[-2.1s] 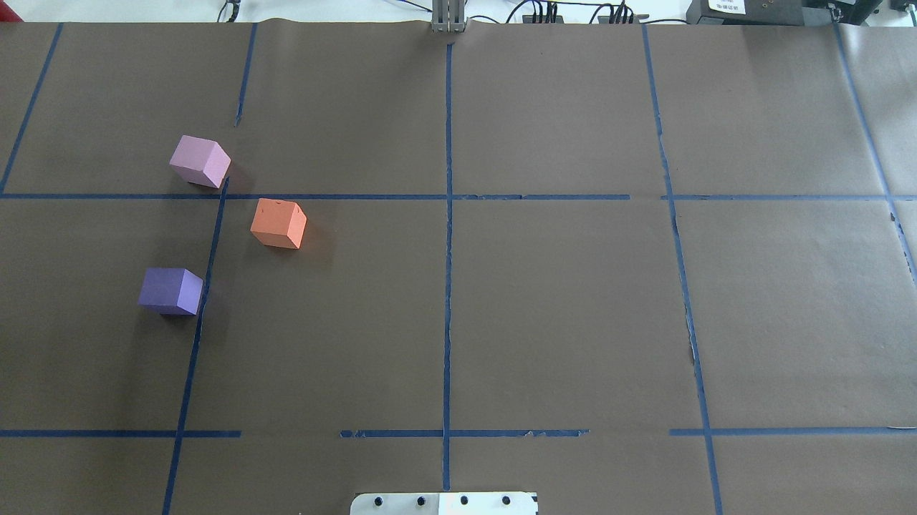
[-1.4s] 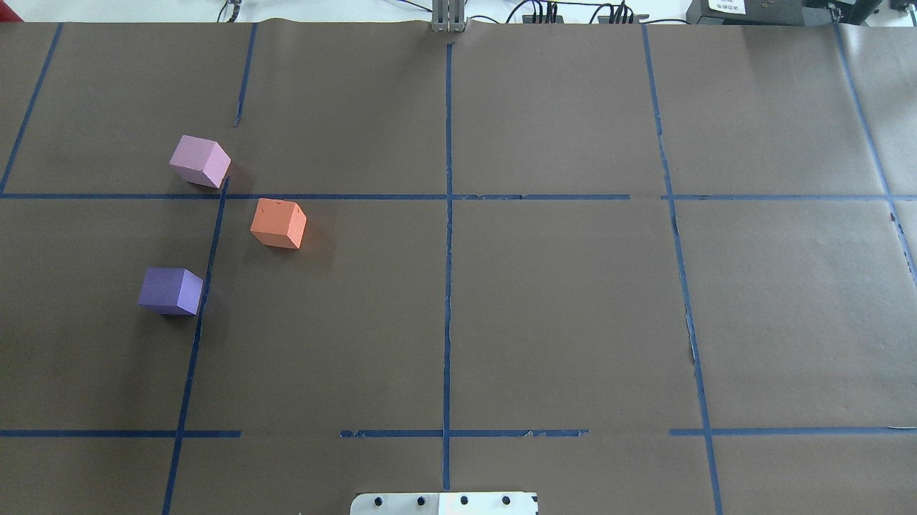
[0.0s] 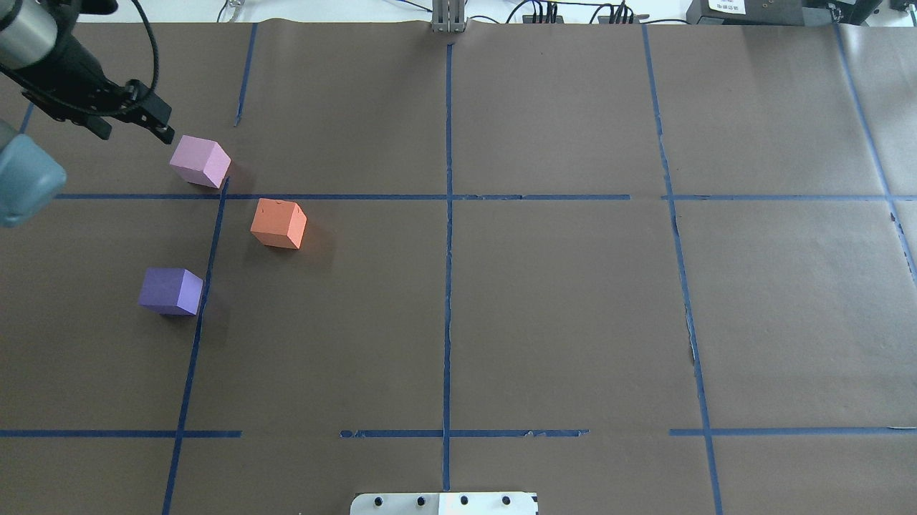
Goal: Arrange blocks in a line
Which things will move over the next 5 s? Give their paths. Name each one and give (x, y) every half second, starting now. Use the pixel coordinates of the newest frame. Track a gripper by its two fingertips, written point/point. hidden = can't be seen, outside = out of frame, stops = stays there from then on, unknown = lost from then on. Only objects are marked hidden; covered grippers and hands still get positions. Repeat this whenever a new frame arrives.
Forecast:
orange block: (278, 223) (278, 223) (278, 223) (278, 223) (278, 223) (278, 223) (278, 223) (278, 223) (267, 208) (224, 183) (152, 165)
robot's left gripper: (101, 129)/(160, 135) (174, 168)/(229, 176) (214, 194)/(266, 204) (227, 201)/(278, 211) (237, 207)/(287, 214) (243, 208)/(294, 213) (251, 218)/(301, 223) (253, 222)/(301, 228) (258, 212)/(289, 216) (197, 165)/(233, 169) (105, 159)/(143, 166)

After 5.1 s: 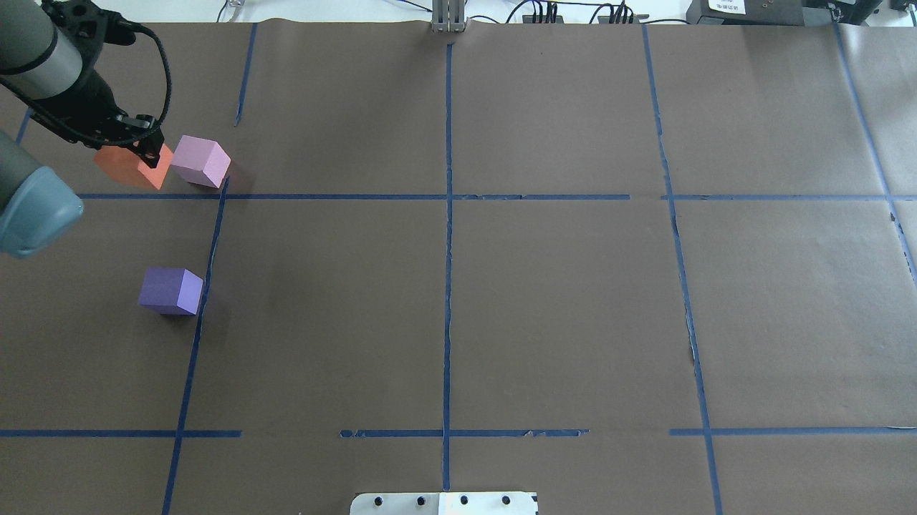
orange block: (133, 160) (127, 177) (153, 198) (175, 224) stops
robot's left gripper: (94, 165)/(131, 172) (115, 178)/(149, 180) (153, 209)/(184, 212) (160, 221)/(190, 225) (158, 222)/(187, 226) (145, 218)/(195, 224) (139, 205)/(189, 211) (79, 146)/(134, 154) outside outside outside

